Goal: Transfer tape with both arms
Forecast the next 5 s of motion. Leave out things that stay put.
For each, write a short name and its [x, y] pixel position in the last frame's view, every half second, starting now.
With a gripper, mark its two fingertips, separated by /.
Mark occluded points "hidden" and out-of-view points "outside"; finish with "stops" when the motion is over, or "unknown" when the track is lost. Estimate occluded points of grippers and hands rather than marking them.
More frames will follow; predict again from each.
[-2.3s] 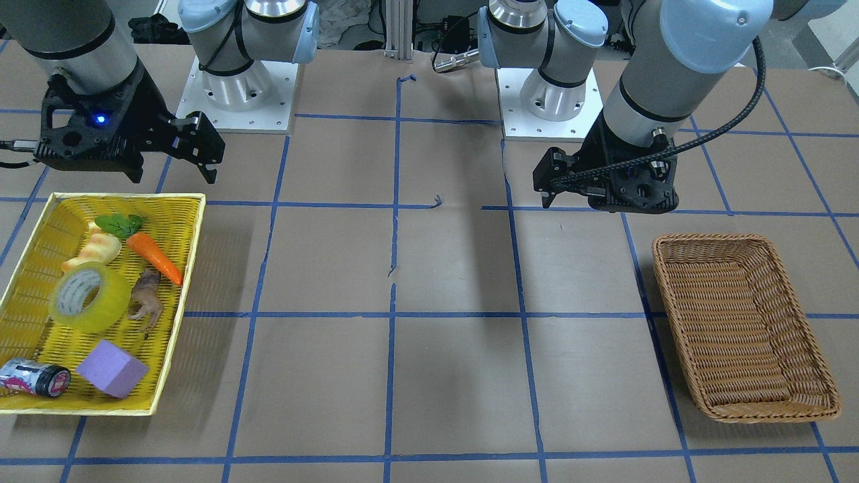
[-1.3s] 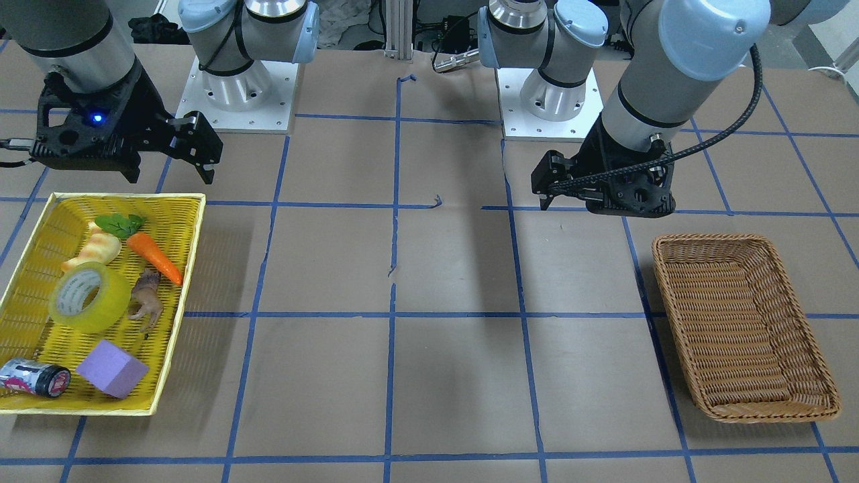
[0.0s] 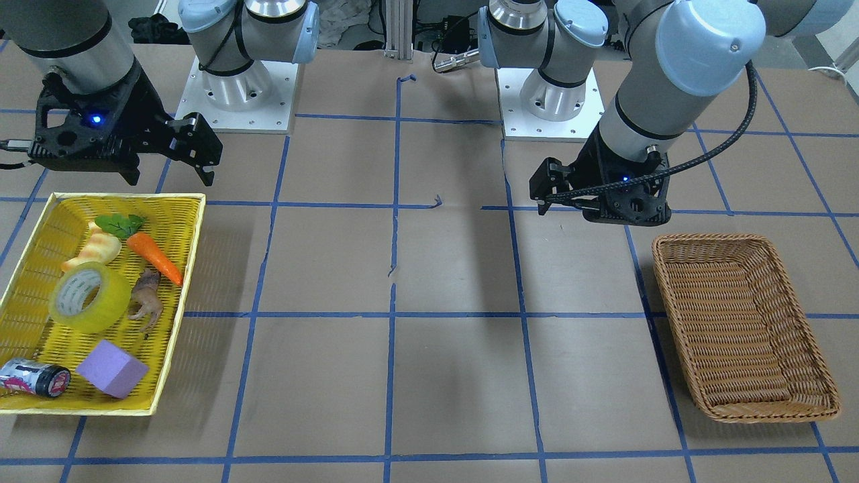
yellow tape roll: [89, 297] [89, 297] [89, 297] [89, 297] [89, 297] [89, 297] [88, 296] [86, 294] [68, 283] [71, 270] [190, 270]
robot's right gripper: [208, 181]/[140, 180] [207, 184]/[140, 183] [165, 193]/[99, 186] [108, 233]/[49, 224] [98, 274]/[45, 266] [124, 284]/[75, 276] [134, 292]/[87, 284] [130, 294]/[98, 289] [96, 290]/[84, 288] [90, 273]/[77, 271] [215, 277]/[201, 274]

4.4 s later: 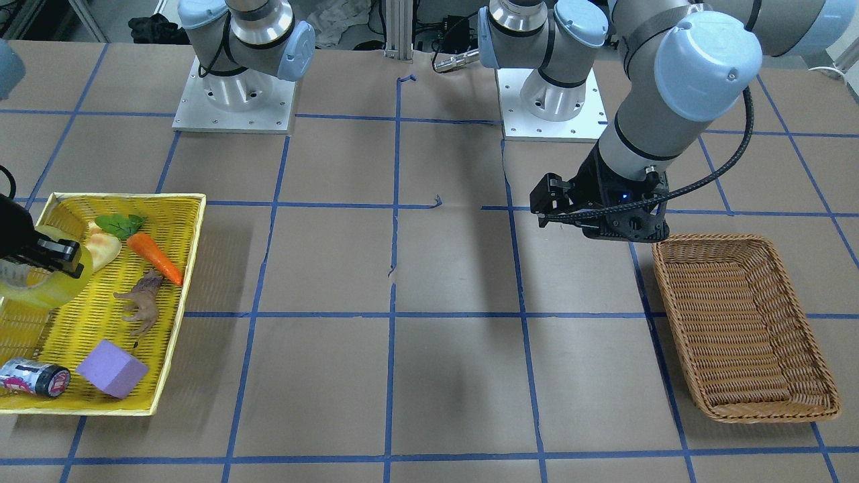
yellow tape roll: [46, 270] [164, 270] [282, 270] [340, 267] [376, 262] [412, 258] [425, 255] stops
robot's left gripper: [601, 226]/[543, 223] [606, 226]/[547, 223] [610, 225]/[550, 222] [608, 226]/[549, 223] [605, 228]/[547, 225] [605, 229]/[546, 225] [603, 228]/[545, 225] [576, 229]/[520, 224] [514, 238]/[461, 234] [493, 261]/[445, 257] [472, 260]/[427, 255]
robot's right gripper: [79, 273]/[66, 271] [186, 277]/[173, 275] [313, 269]/[300, 267] [415, 251]/[403, 249] [445, 252]/[434, 249] [451, 251]/[439, 248] [453, 255]/[415, 245] [375, 280]/[328, 264] [279, 269]/[228, 253] [250, 251]/[197, 235] [238, 238]/[183, 219]

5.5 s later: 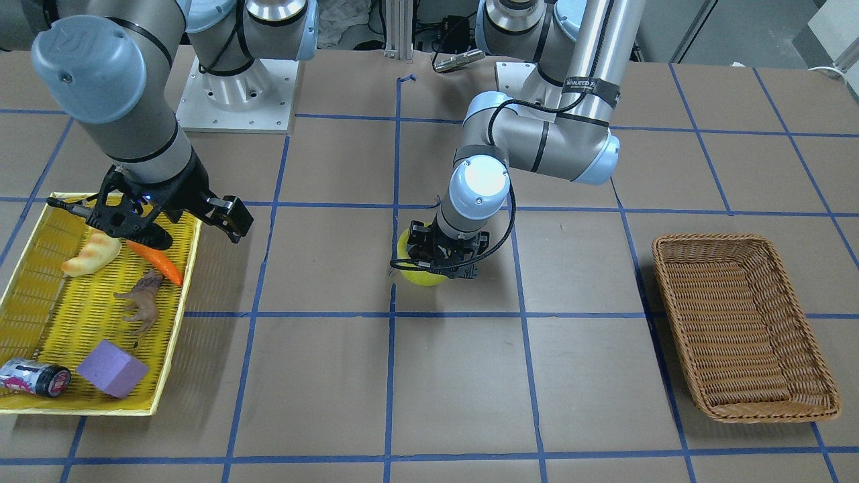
yellow tape roll: [425, 255] [420, 254] [437, 258] [477, 264] [538, 267] [648, 263] [707, 269] [729, 285] [726, 310] stops
robot's left gripper: [461, 252]/[422, 247] [455, 257]/[428, 253] [447, 256]/[436, 254] [473, 261]/[462, 259] [573, 271]/[562, 270] [693, 268]/[681, 266] [751, 258]/[740, 256] [767, 286]/[756, 284] [761, 310]/[749, 309] [785, 312]/[750, 307] [786, 292]/[731, 287]
robot's right gripper: [236, 236]/[181, 218] [236, 237]/[181, 219] [235, 238]/[180, 220] [235, 238]/[180, 220] [235, 238]/[180, 219] [235, 238]/[179, 220] [243, 228]/[187, 212] [246, 215]/[189, 201] [245, 214]/[188, 200] [243, 214]/[185, 200] [240, 213]/[180, 200]

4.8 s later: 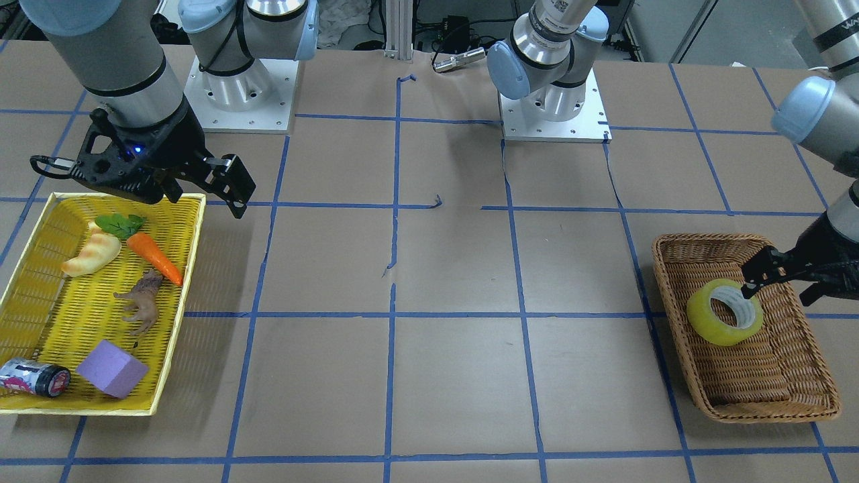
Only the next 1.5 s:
robot's left gripper: [800, 302]/[746, 296] [736, 268]/[680, 266] [645, 221]/[586, 218] [634, 203]/[573, 201]
robot's right gripper: [240, 213]/[182, 199] [236, 211]/[175, 200] [235, 202]/[172, 192] [240, 191]/[178, 182]

